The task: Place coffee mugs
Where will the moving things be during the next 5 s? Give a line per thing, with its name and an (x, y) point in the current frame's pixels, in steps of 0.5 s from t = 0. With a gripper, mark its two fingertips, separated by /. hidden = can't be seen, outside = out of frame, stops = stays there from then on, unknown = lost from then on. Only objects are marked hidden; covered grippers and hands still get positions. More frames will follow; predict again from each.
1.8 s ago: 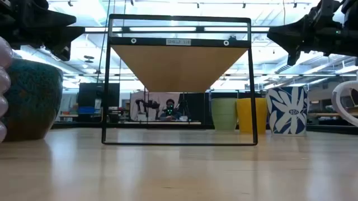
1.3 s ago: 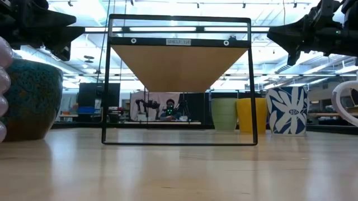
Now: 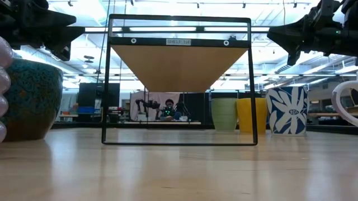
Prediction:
robot's left gripper: (84, 30)/(75, 21) (84, 30)/(75, 21) (84, 22)/(76, 11) (84, 5)/outside (70, 16)/(62, 3) (61, 11)/outside (49, 26)/(57, 18) (48, 41)/(57, 38) (57, 57)/(68, 56) (51, 58)/(63, 59) (55, 56)/(63, 57)
robot's right gripper: (268, 32)/(266, 35) (268, 32)/(266, 35) (268, 31)/(267, 34) (274, 15)/(272, 19) (271, 18)/(269, 23) (264, 28)/(263, 31) (259, 12)/(257, 15) (254, 14)/(252, 16) (254, 17)/(252, 18) stops

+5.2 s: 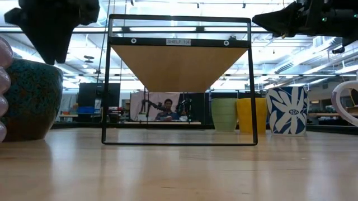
teal speckled mug with brown base: (25, 99) (25, 99) (25, 99) (62, 86) (109, 62) (138, 57) (156, 51) hidden hidden hidden hidden
robot's left gripper: (52, 65)/(61, 63) (51, 71)/(65, 68) (51, 82)/(58, 82) (62, 67)/(62, 67) (112, 50)/(111, 50) (140, 43)/(139, 42) (154, 42)/(154, 41) (153, 47)/(153, 47) (153, 52)/(152, 52) (153, 54)/(152, 53) (155, 57)/(154, 57)
robot's right gripper: (253, 19)/(252, 20) (253, 19)/(252, 20) (253, 19)/(252, 20) (254, 18)/(252, 19) (250, 31)/(248, 32) (247, 32)/(246, 33) stops

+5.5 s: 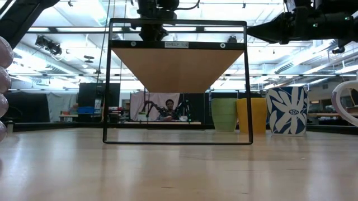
pink ribbed mug: (2, 89) (2, 89) (2, 89) (2, 89) (2, 89) (2, 89) (2, 89) (3, 88) (3, 68) (47, 38) (87, 32)
robot's left gripper: (159, 57)/(156, 57) (165, 42)/(161, 42) (166, 16)/(165, 6) (118, 31)/(113, 20) (70, 16)/(68, 6) outside outside outside outside (57, 38)/(56, 38) (115, 37)/(115, 37)
robot's right gripper: (246, 31)/(245, 32) (246, 32)/(245, 33) (246, 33)/(245, 33) (247, 24)/(246, 24) (247, 20)/(247, 20) (249, 16)/(248, 17) (251, 11)/(249, 11) (251, 11)/(249, 11) (251, 11)/(249, 12) (250, 13)/(248, 14) (247, 20)/(245, 21)

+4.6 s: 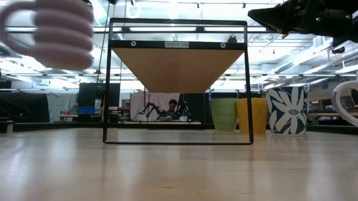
pink ribbed mug: (57, 32) (95, 32) (133, 32) (150, 39) (154, 49) (156, 52) (158, 54) stops
robot's left gripper: (74, 40)/(73, 39) (120, 34)/(120, 34) (152, 34)/(152, 34) (159, 47)/(158, 47) (161, 56)/(160, 56) (162, 56)/(161, 56) (162, 55)/(160, 55) (166, 43)/(164, 45) (163, 43)/(160, 46) (162, 43)/(161, 47) (162, 47)/(161, 52)
robot's right gripper: (250, 13)/(248, 14) (247, 21)/(245, 22) (248, 23)/(246, 25) stops

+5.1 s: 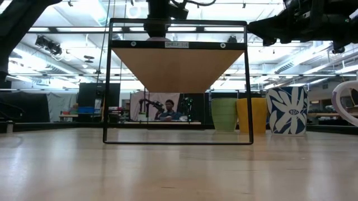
robot's left gripper: (162, 48)/(160, 53) (162, 48)/(159, 53) (165, 46)/(161, 51) (167, 30)/(168, 30) (177, 13)/(178, 12) (175, 23)/(175, 21) (161, 17)/(160, 12) (140, 30)/(137, 24) (127, 46)/(126, 42) (121, 44)/(120, 39) (118, 45)/(118, 41)
robot's right gripper: (249, 25)/(246, 27) (249, 25)/(246, 27) (249, 25)/(246, 27) (248, 30)/(246, 32) (246, 39)/(244, 41) (246, 39)/(244, 40) (244, 41)/(243, 42) (233, 51)/(233, 52) (226, 69)/(227, 69) (244, 75)/(245, 75) (270, 85)/(274, 84)

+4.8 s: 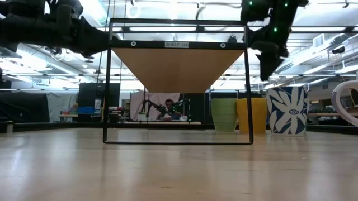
pale gray-green mug: hidden hidden hidden (295, 112) (293, 112) (292, 112) (291, 112) (290, 111) (288, 104) (285, 96) (256, 66)
robot's left gripper: (119, 44)/(118, 39) (118, 46)/(118, 43) (118, 45)/(118, 41) (118, 46)/(118, 43) (117, 49)/(118, 46) stops
robot's right gripper: (263, 81)/(266, 81) (271, 88)/(277, 88) (274, 104)/(279, 103) (286, 103)/(286, 103) (292, 102)/(291, 103) (296, 102)/(294, 101) (284, 104)/(284, 103) (276, 105)/(277, 104) (278, 105)/(278, 105) (284, 91)/(284, 91) (255, 54)/(256, 54)

